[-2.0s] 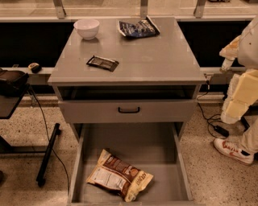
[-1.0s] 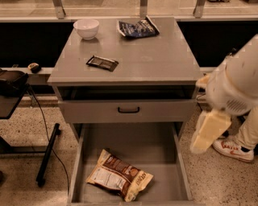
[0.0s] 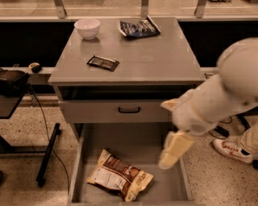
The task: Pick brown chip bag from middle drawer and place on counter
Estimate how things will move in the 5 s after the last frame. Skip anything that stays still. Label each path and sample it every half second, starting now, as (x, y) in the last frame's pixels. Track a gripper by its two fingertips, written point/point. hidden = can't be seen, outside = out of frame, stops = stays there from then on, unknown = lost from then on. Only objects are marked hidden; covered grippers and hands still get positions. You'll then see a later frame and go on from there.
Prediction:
brown chip bag: (120, 175) (120, 175) (120, 175) (120, 175) (120, 175) (120, 175) (120, 175) (120, 175) (118, 175) (114, 176) (110, 177)
robot gripper with yellow fingers: (161, 105)/(164, 166) (139, 115)/(135, 169) (128, 120)/(121, 170) (119, 129)/(115, 177) (111, 146)/(112, 192) (109, 157)/(112, 201) (110, 159)/(112, 202) (117, 162)/(112, 196) (117, 165)/(111, 190) (113, 169)/(109, 184) (110, 173)/(109, 180)

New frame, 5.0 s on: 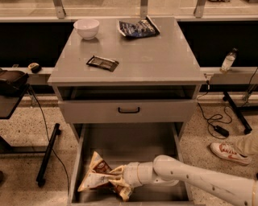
brown chip bag: (110, 177) (118, 164) (129, 153) (139, 141) (143, 126) (149, 92) (160, 65) (155, 54) (153, 39) (154, 37) (155, 44)
robot gripper with yellow fingers: (110, 173)/(109, 180) (118, 161)/(118, 169) (130, 150)/(131, 157) (141, 136)/(141, 144) (145, 120)/(146, 129) (152, 82)/(152, 93) (168, 51)/(164, 63) (163, 41)/(158, 51) (160, 27)/(154, 35) (162, 23)/(156, 31) (160, 25)/(154, 33)

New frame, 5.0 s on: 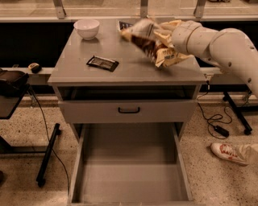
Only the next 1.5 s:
brown chip bag: (155, 44) (154, 51) stops
robot gripper with yellow fingers: (160, 25)/(154, 33) (175, 13)/(148, 46) (188, 4)/(155, 49) (195, 0)/(162, 48)

